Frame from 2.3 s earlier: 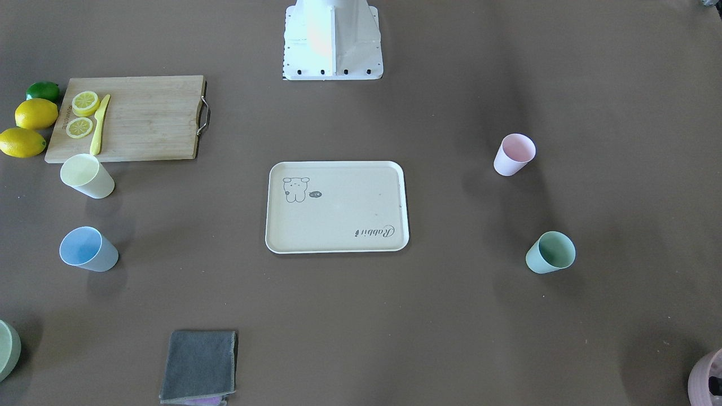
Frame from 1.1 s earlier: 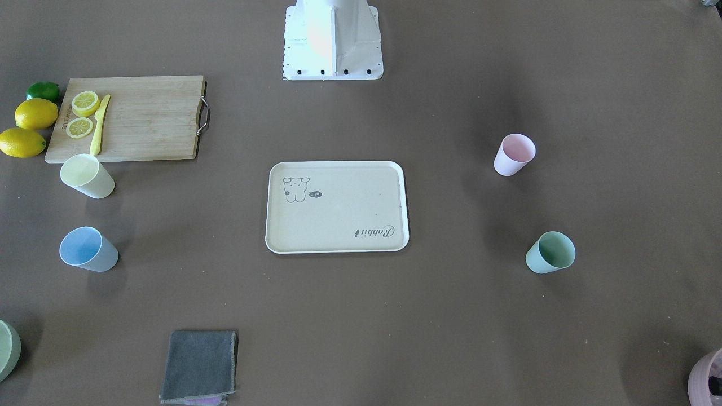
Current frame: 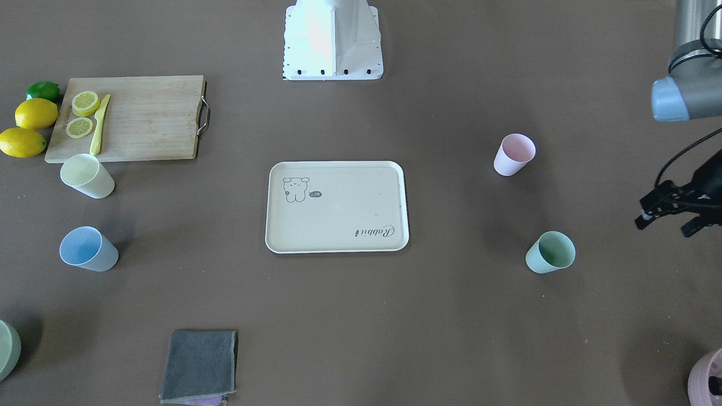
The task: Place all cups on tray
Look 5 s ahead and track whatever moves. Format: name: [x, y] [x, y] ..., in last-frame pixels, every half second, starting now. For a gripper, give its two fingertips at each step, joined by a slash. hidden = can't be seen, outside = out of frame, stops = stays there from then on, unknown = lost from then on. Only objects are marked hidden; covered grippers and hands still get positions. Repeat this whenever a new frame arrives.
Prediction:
green cup: [551, 253] [551, 253] [537, 249] [489, 237] [443, 224] [416, 223] [389, 221] stops
pale yellow cup: [87, 176] [87, 176] [87, 176] [87, 176] [87, 176] [87, 176] [87, 176] [87, 176] [87, 176] [87, 176] [140, 171]
robot's left gripper: [685, 233]/[641, 226] [600, 247]/[562, 240] [570, 252]/[555, 248] [544, 252]/[543, 252] [460, 226]/[459, 226] [405, 210]/[403, 210] [403, 216]/[395, 216] [450, 225]/[407, 220] [470, 232]/[425, 226] [475, 233]/[430, 227] [480, 232]/[435, 227]
robot's right gripper: outside [30, 208]/outside [32, 208]/outside [27, 201]/outside [16, 185]/outside [16, 180]/outside [18, 178]/outside [41, 173]/[0, 173] [64, 171]/[32, 171] [73, 172]/[56, 172] [92, 174]/[90, 174]

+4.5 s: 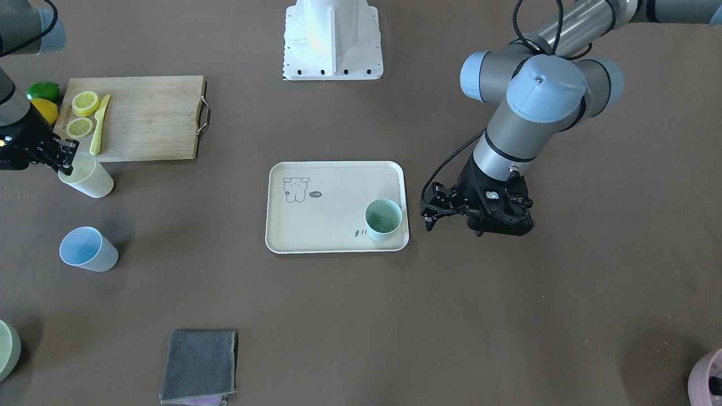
pale yellow cup: [87, 176] [144, 171] [202, 166] [259, 161] [280, 164] [292, 167] stops
pink cup: hidden hidden hidden [514, 155] [514, 155] [514, 155] [514, 155] [514, 155] [504, 155] [488, 155] [472, 155]
robot's left gripper: [476, 233]/[430, 227] [481, 232]/[436, 227] [520, 236]/[474, 228] [563, 238]/[516, 229] [566, 238]/[519, 229] [567, 238]/[521, 228] [593, 205]/[548, 198] [592, 171]/[553, 165] [559, 161]/[523, 155] [532, 160]/[515, 157] [493, 160]/[491, 159]
robot's right gripper: [73, 172]/[60, 172] [96, 175]/[94, 174] [180, 170]/[178, 170] [249, 155]/[247, 154] [274, 154]/[272, 154] [287, 159]/[271, 156] [252, 177]/[211, 169] [164, 190]/[116, 185] [132, 188]/[81, 185] [123, 188]/[72, 186] [105, 191]/[53, 190]

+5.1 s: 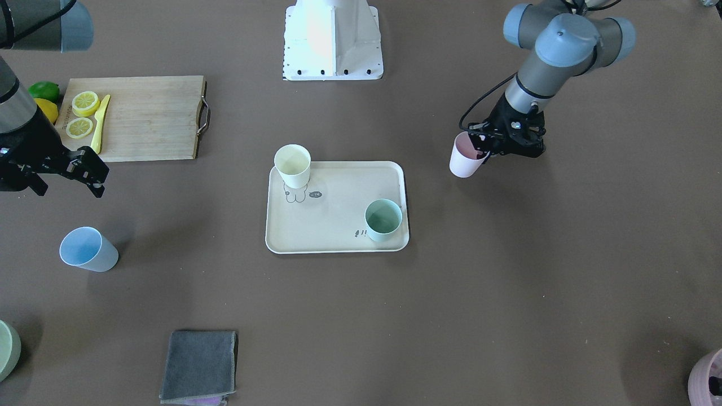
pink cup: [468, 155] [424, 159] [380, 164] [383, 168] stops
blue cup: [88, 249] [88, 249] [88, 249] [88, 249] [88, 249] [88, 249] [89, 249] [120, 237] [185, 224] [271, 210] [279, 210]
robot's left gripper: [479, 161]/[478, 161] [415, 159]/[414, 159] [398, 167]/[396, 167] [410, 168]/[389, 166] [469, 178]/[425, 171] [502, 186]/[456, 179] [512, 190]/[465, 182] [526, 194]/[478, 187] [538, 197]/[490, 190] [543, 198]/[495, 191] [546, 198]/[497, 191]
robot's right gripper: [99, 194]/[46, 192] [80, 206]/[26, 205] [79, 222]/[27, 222] [78, 224]/[28, 224] [81, 235]/[32, 237] [84, 243]/[38, 246] [88, 247]/[51, 247] [98, 242]/[95, 242] [183, 217]/[181, 216] [260, 206]/[258, 205] [284, 207]/[256, 201]

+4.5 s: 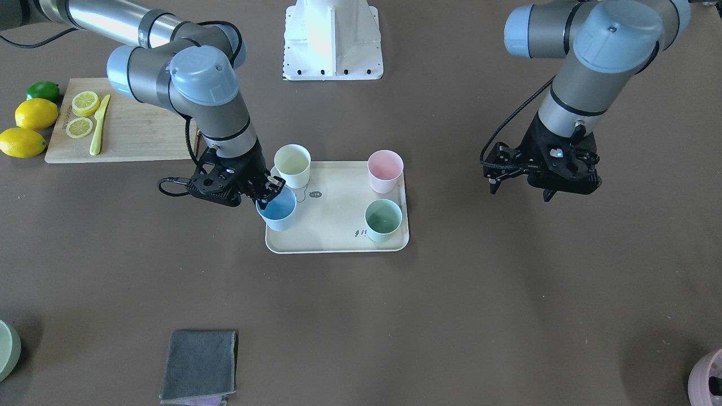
robot's left gripper: [543, 198]/[495, 191] [546, 198]/[498, 191] [614, 204]/[561, 197] outside/[721, 183] outside outside outside outside outside outside outside
robot's right gripper: [262, 206]/[261, 205] [284, 207]/[255, 201] [220, 206]/[174, 198] [34, 202]/outside outside outside stops

